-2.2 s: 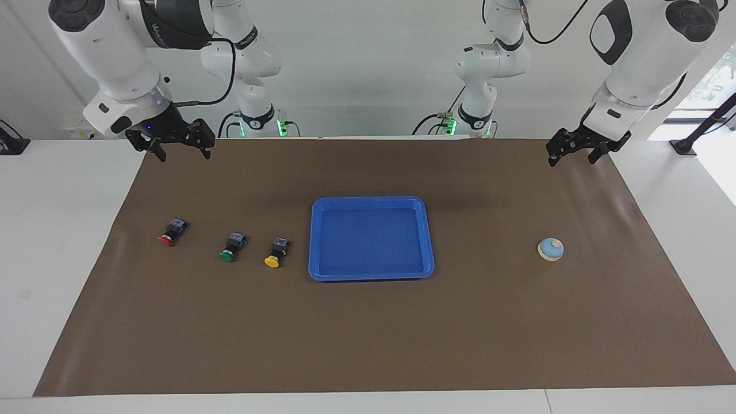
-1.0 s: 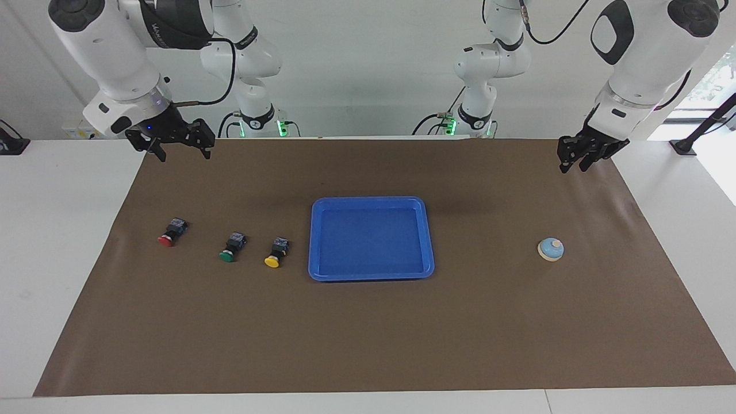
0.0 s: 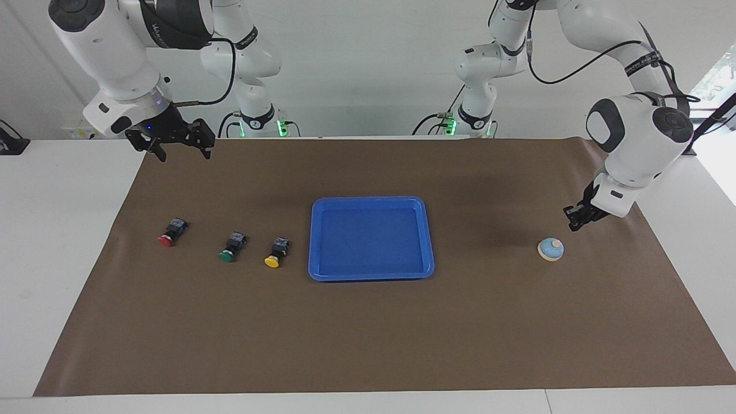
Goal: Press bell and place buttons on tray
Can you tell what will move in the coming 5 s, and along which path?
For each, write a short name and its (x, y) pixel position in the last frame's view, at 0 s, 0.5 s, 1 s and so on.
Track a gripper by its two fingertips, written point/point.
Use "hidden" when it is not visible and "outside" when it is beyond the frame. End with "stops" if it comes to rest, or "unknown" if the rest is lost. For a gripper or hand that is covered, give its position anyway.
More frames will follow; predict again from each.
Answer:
robot's left gripper: (576, 230)/(576, 230) (562, 236)/(562, 236) (559, 236)/(559, 236) (564, 236)/(564, 236) (558, 241)/(558, 241) (561, 220)/(561, 220) (558, 175)/(575, 173) (546, 170)/(582, 167) stops

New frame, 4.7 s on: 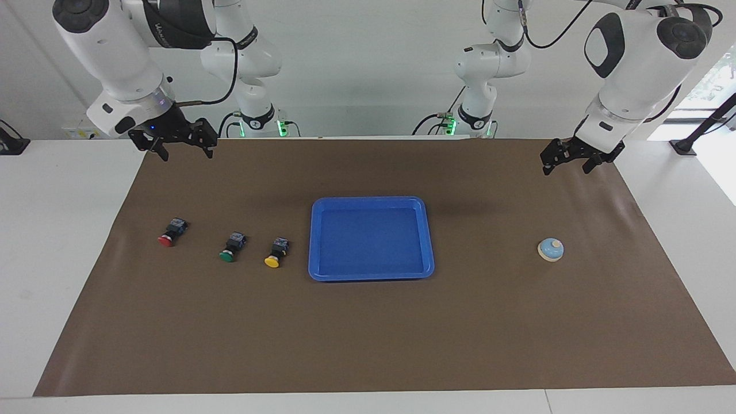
robot's right gripper: (168, 157)/(209, 154) (168, 156)/(209, 154) (169, 156)/(210, 154) (169, 156)/(210, 154) (169, 156)/(210, 154) (170, 156)/(211, 154) (170, 156)/(211, 154) (170, 157)/(211, 154) (201, 188)/(240, 185) (241, 234)/(275, 235) (259, 254)/(289, 259)

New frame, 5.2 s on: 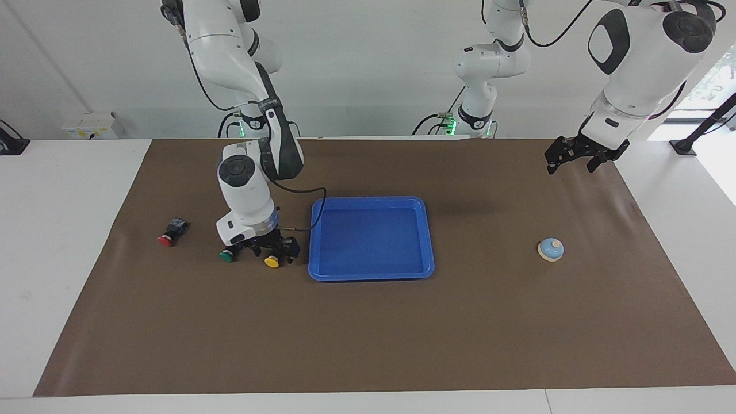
yellow push button: (276, 253) (276, 253) (276, 253) (297, 240) (336, 237) stops
robot's right gripper: (260, 254)/(290, 261) (264, 251)/(293, 257) (274, 253)/(288, 256) (281, 243)/(295, 246) (332, 238)/(346, 239) (334, 241)/(351, 242) (302, 226)/(334, 233) (220, 233)/(253, 241) (213, 245)/(243, 252) (222, 244)/(242, 249) (231, 245)/(244, 248)

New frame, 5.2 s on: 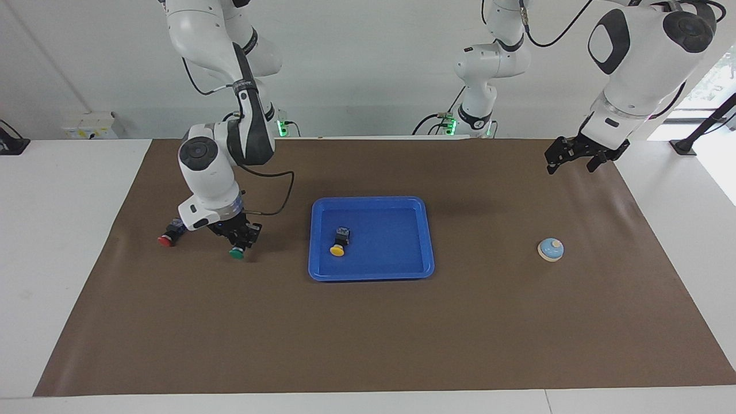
green push button: (240, 245) (278, 230) (357, 218) (375, 229) stops
red push button: (173, 232) (173, 232) (173, 232) (173, 232) (173, 232) (173, 232) (173, 232) (173, 232) (173, 232) (176, 232) (223, 222)
robot's right gripper: (234, 243)/(248, 245) (309, 217)/(325, 220) (367, 225)/(381, 228) (369, 228)/(383, 230) (333, 221)/(364, 230) (226, 215)/(261, 223) (160, 232)/(192, 237) (156, 229)/(186, 235) (157, 223)/(184, 231) (170, 227)/(181, 230) (217, 216)/(231, 220)

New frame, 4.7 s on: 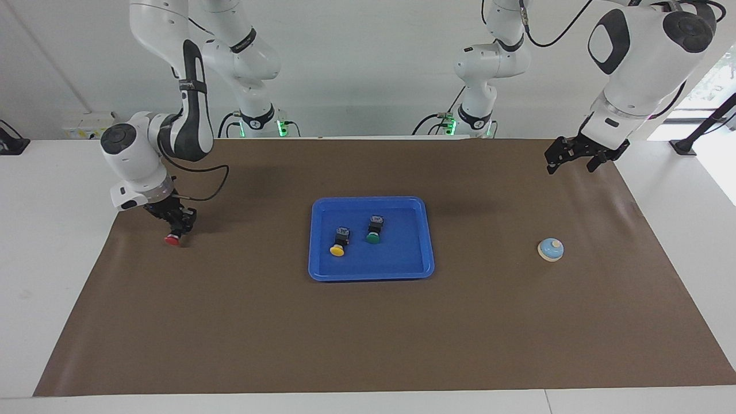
red push button: (177, 231) (243, 218) (340, 214) (393, 219) (398, 223) stops
robot's right gripper: (174, 226)/(187, 229) (253, 208)/(268, 211) (357, 199)/(371, 201) (388, 212)/(401, 212) (390, 219)/(403, 218) (392, 221)/(406, 222) (373, 202)/(405, 207) (264, 170)/(303, 176) (176, 160)/(218, 159) (163, 144)/(205, 144) (159, 149)/(201, 149)

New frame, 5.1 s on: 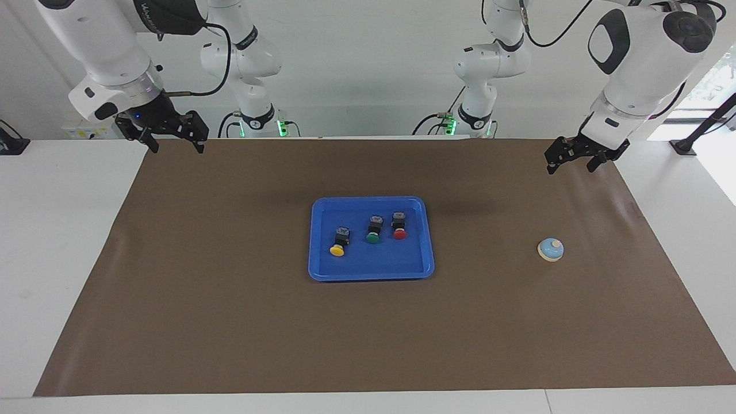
robot's left gripper: (554, 170)/(591, 167) (554, 170)/(591, 167) (554, 170)/(591, 167) (554, 170)/(591, 167) (555, 170)/(592, 166) (569, 180)/(574, 179) (571, 227)/(571, 227) (567, 238)/(567, 238) (569, 241)/(569, 241) (564, 242)/(564, 242) (561, 244)/(561, 244)

